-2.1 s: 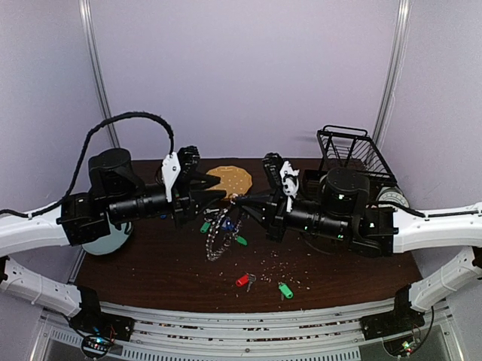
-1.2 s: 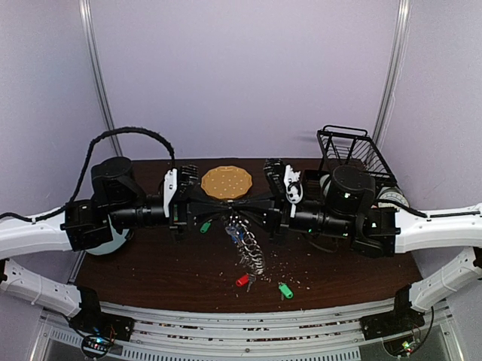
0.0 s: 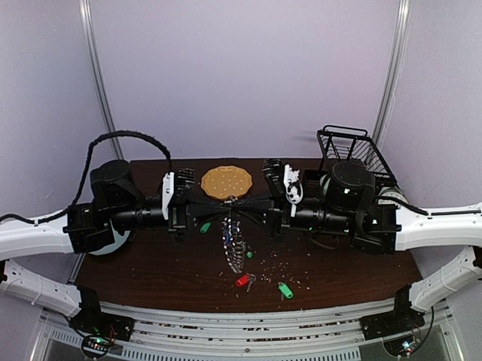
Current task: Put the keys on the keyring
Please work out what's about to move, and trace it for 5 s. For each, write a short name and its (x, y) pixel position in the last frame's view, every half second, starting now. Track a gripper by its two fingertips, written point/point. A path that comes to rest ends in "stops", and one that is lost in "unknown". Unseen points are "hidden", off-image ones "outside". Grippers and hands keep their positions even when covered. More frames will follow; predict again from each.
large metal keyring disc: (233, 237) (219, 250) (232, 253) (227, 259) (220, 260) (220, 264) (225, 262) (230, 267) (238, 271) (241, 264) (239, 263)
key with green tag: (285, 291) (285, 291) (285, 291) (285, 291) (285, 291) (286, 293) (288, 294) hidden (258, 245) (254, 256) (251, 253)
left gripper: (228, 205)/(228, 208) (220, 219)/(220, 225) (220, 228)/(220, 232) (217, 236)/(217, 240) (218, 237)/(218, 241) (218, 238)/(218, 242) (218, 238)/(218, 242) (225, 244)/(225, 248) (232, 252)/(231, 256) (237, 244)/(237, 248) (238, 243)/(238, 247)
right gripper: (231, 203)/(231, 207) (262, 188)/(254, 202) (275, 235)/(275, 242) (274, 268)/(282, 284) (265, 267)/(274, 286) (269, 276)/(279, 292) (277, 284)/(282, 292) (274, 255)/(277, 260) (254, 234)/(253, 238) (248, 239)/(248, 244) (244, 237)/(245, 242)

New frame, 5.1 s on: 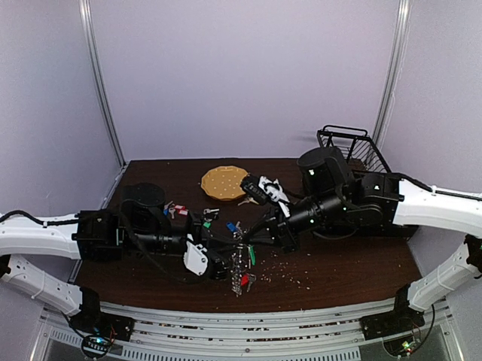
large metal keyring disc: (239, 263) (242, 273) (243, 262) (244, 258) (249, 258) (249, 247) (251, 237) (252, 229) (247, 230) (242, 230) (241, 226)
key with green tag: (251, 253) (246, 253) (249, 248) (254, 239) (255, 237) (254, 228) (253, 218) (251, 213) (247, 212) (243, 211) (238, 207)
left gripper: (238, 243)/(238, 247) (239, 243)/(239, 247) (240, 240)/(240, 243) (243, 235)/(243, 239) (247, 234)/(248, 239) (244, 222)/(245, 226) (243, 207)/(245, 211) (242, 198)/(244, 203) (239, 197)/(241, 202) (235, 197)/(238, 201) (231, 198)/(234, 201)
right gripper: (243, 237)/(244, 241) (239, 239)/(240, 243) (240, 233)/(241, 237) (247, 223)/(249, 228) (243, 223)/(245, 227) (240, 213)/(241, 217) (240, 201)/(241, 205) (240, 195)/(242, 198) (240, 193)/(241, 197) (239, 192)/(240, 196) (235, 192)/(236, 197)

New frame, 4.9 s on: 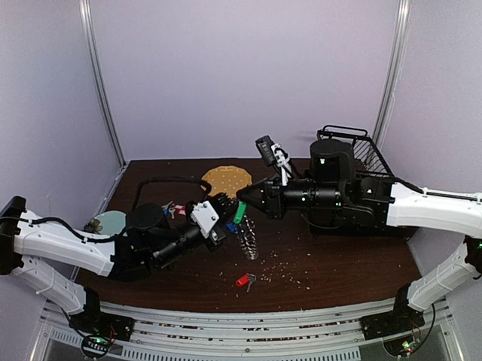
large metal keyring disc: (242, 229) (232, 211) (234, 217) (222, 228) (227, 230) (230, 229) (230, 229) (229, 228) (230, 227) (234, 222) (240, 214)
key with green tag: (240, 211) (227, 189) (226, 193) (212, 198) (215, 202) (217, 203) (218, 203) (216, 201) (217, 199) (220, 195) (223, 191)
left gripper: (233, 200)/(236, 204) (222, 187)/(224, 191) (219, 188)/(221, 192) (212, 191)/(213, 195) (217, 193)/(218, 198) (220, 194)/(220, 199) (220, 193)/(220, 199) (219, 192)/(219, 198) (219, 191)/(219, 197) (218, 184)/(221, 192) (216, 173)/(223, 186)
right gripper: (236, 193)/(237, 196) (226, 189)/(228, 201) (236, 177)/(235, 189) (250, 158)/(250, 167) (250, 173)/(250, 185) (239, 186)/(240, 198) (232, 185)/(233, 197) (229, 182)/(230, 196) (227, 184)/(228, 192) (229, 184)/(230, 188) (232, 181)/(232, 186)

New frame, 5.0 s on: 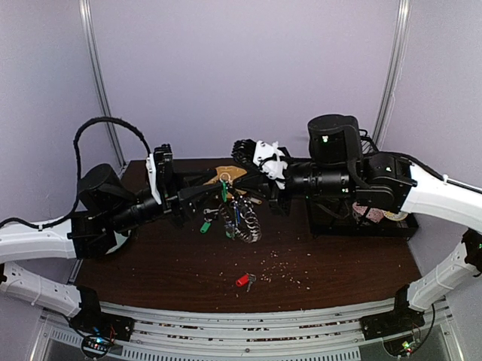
large metal keyring disc: (240, 214) (234, 214) (228, 203) (227, 205) (228, 205) (222, 209) (226, 202) (234, 197) (218, 200) (213, 214) (234, 219)
key with green tag: (224, 190) (216, 191) (219, 181) (217, 182) (217, 184) (216, 186) hidden hidden (212, 170) hidden (212, 200)
left gripper: (216, 172)/(223, 186) (214, 183)/(227, 206) (212, 180)/(226, 197) (204, 172)/(220, 192) (207, 166)/(219, 176) (217, 172)/(220, 176) (217, 175)/(219, 180) (214, 177)/(220, 188) (199, 176)/(213, 194) (215, 173)/(219, 184) (223, 181)/(223, 185)
right gripper: (232, 181)/(233, 186) (227, 177)/(227, 181) (226, 172)/(227, 176) (225, 172)/(226, 175) (224, 172)/(225, 176) (225, 172)/(225, 176) (225, 168)/(226, 172) (225, 161)/(225, 165) (225, 162)/(225, 167) (223, 176)/(224, 182) (226, 179)/(226, 184)

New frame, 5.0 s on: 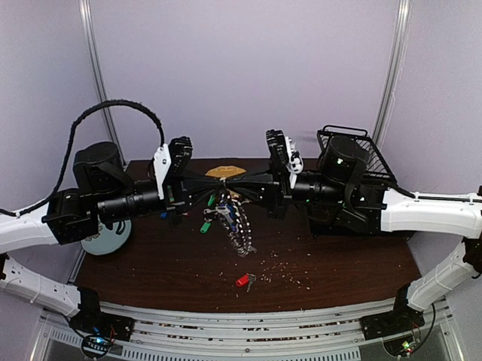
large metal keyring disc: (235, 219) (220, 226) (220, 233) (225, 233) (219, 230) (222, 220) (219, 214) (209, 213) (215, 215) (226, 215) (222, 216)
key with green tag: (212, 199) (208, 219) hidden (216, 208) (210, 207) (207, 201) (208, 195) (209, 192) (210, 189) (208, 188) (216, 224)
left gripper: (223, 180)/(223, 184) (223, 193)/(223, 198) (222, 197)/(222, 200) (218, 195)/(219, 206) (207, 194)/(211, 216) (202, 199)/(210, 222) (199, 193)/(209, 212) (196, 181)/(206, 192) (201, 180)/(204, 184) (208, 183)/(215, 196) (212, 188)/(215, 194)
right gripper: (225, 180)/(225, 184) (234, 171)/(232, 185) (224, 192)/(226, 202) (222, 198)/(223, 201) (218, 192)/(218, 196) (215, 184)/(216, 189) (216, 181)/(216, 186) stops

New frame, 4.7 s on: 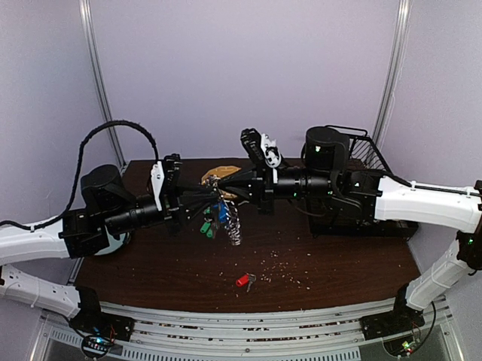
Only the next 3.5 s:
large metal keyring disc: (227, 212) (217, 220) (239, 202) (225, 199) (255, 237) (246, 250) stops
key with green tag: (208, 211) (223, 235) (268, 213) (210, 216) (254, 257) (261, 234) stops
left gripper: (213, 189)/(218, 197) (210, 186)/(212, 192) (215, 177)/(216, 182) (191, 175)/(201, 186) (178, 172)/(195, 184) (168, 169)/(186, 181) (166, 181)/(178, 179) (122, 166)/(128, 165)
right gripper: (217, 181)/(218, 186) (217, 178)/(218, 183) (219, 168)/(220, 173) (232, 169)/(233, 173) (263, 212)/(267, 216) (244, 214)/(257, 228) (253, 187)/(269, 202) (376, 125)/(375, 148)

